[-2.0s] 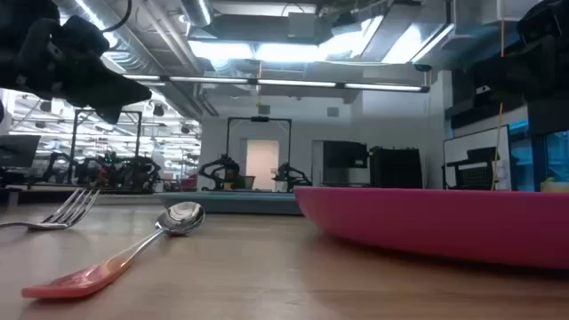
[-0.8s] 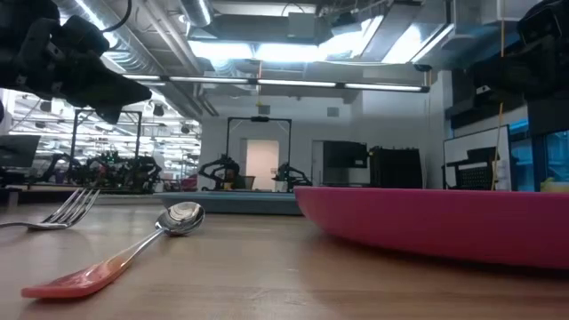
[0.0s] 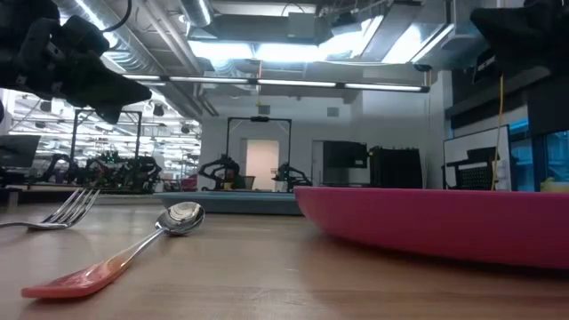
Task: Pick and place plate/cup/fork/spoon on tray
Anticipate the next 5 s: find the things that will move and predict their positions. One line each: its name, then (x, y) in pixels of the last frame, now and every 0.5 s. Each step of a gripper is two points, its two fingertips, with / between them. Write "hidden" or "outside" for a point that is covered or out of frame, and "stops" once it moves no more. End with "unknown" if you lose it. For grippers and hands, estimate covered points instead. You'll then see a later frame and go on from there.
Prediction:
robot's left gripper: (150, 94)/(149, 92) (157, 63)/(156, 61) outside outside outside outside (123, 25)/(121, 21) (120, 65)/(118, 62) (149, 79)/(148, 77) outside outside
robot's right gripper: (483, 12)/(481, 14) (473, 23)/(471, 24) (472, 24)/(471, 26) (472, 24)/(471, 26) (472, 24)/(471, 26) (471, 28)/(470, 29) (468, 44)/(467, 45) (468, 43)/(467, 45) (469, 39)/(468, 40) (468, 42)/(467, 43) (467, 56)/(465, 58)

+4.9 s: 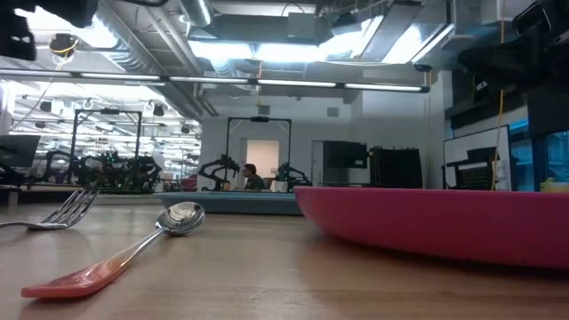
magenta textured cup: hidden hidden hidden hidden (58, 157) (92, 160) (112, 161) stops
robot's left gripper: outside outside outside (21, 131)/(21, 131) (102, 137)/(102, 137) (136, 136)/(136, 137) (178, 79)/(177, 79) (177, 84)/(177, 82) (148, 94)/(147, 93) (110, 115)/(109, 115) (115, 114)/(119, 116)

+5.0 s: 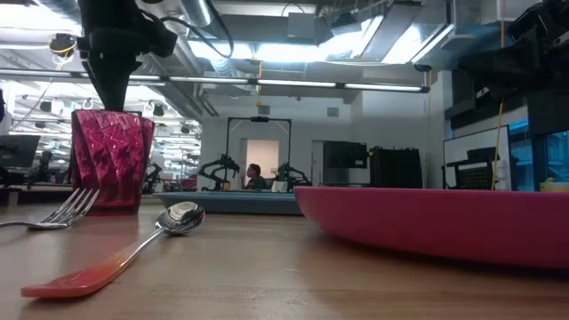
robot's left gripper: (115, 114)/(119, 116) (116, 115)/(122, 116) (123, 114)/(129, 116) (126, 114)/(132, 116) (129, 113)/(135, 115) (133, 113)/(139, 115) (131, 114)/(138, 115) (135, 114)/(142, 115) (140, 113)/(145, 115) (144, 112)/(149, 114) (132, 114)/(131, 116)

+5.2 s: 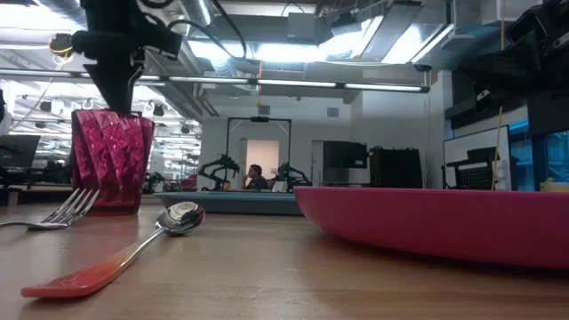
magenta textured cup: (112, 161) (112, 161) (112, 161) (112, 161) (130, 161) (164, 159) (203, 156) (233, 154) (231, 158) (229, 170) (229, 172)
robot's left gripper: (127, 121)/(123, 122) (126, 125)/(123, 126) (125, 140)/(122, 142) (138, 141)/(136, 141) (138, 139)/(138, 139) (177, 88)/(177, 88) (216, 99)/(216, 99) (229, 134)/(229, 134) (221, 134)/(221, 134) (223, 151)/(223, 151) (221, 151)/(225, 151)

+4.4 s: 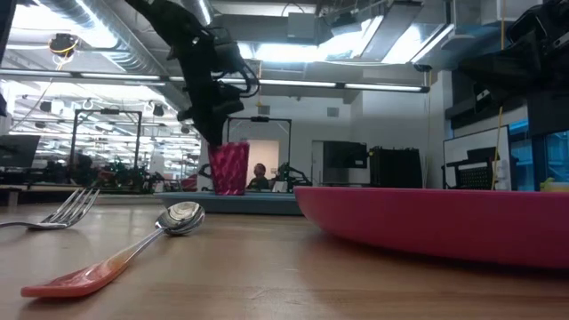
robot's left gripper: (221, 150)/(221, 150) (222, 151)/(225, 151) (230, 123)/(236, 123) (201, 110)/(203, 109) (113, 118)/(110, 117) (120, 111)/(120, 110) (56, 147)/(60, 144) (65, 161)/(68, 159) (64, 161)/(68, 159) (60, 158)/(62, 155) (79, 160)/(81, 158)
robot's right gripper: (467, 66)/(465, 67) (467, 73)/(465, 75) (467, 73)/(466, 74) (474, 69)/(472, 70) (478, 41)/(477, 42) outside (502, 12)/(500, 14) (502, 14)/(499, 16) (502, 15)/(499, 16) (479, 36)/(478, 37) outside

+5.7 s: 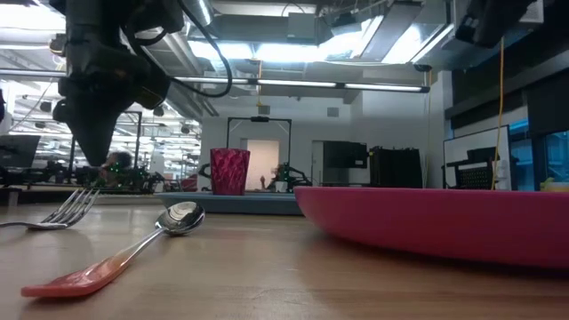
pink plastic plate: (469, 224) (469, 224) (469, 224) (469, 224) (469, 224) (469, 224) (469, 224) (466, 225) (432, 204) (383, 178) (349, 162)
robot's left gripper: (99, 165)/(101, 164) (102, 166)/(104, 164) (104, 166)/(106, 165) (105, 166)/(107, 165) (104, 166)/(106, 165) (108, 166)/(110, 165) (111, 166)/(113, 165) (114, 166)/(116, 166) stops
robot's right gripper: (492, 43)/(491, 45) (498, 94)/(494, 98) (452, 138)/(447, 140) (436, 178)/(432, 181) (438, 204)/(434, 207) (438, 208)/(436, 210) (414, 198)/(412, 200) (415, 199)/(415, 199) (382, 151)/(382, 151) (359, 136)/(359, 136) (351, 117)/(351, 117)

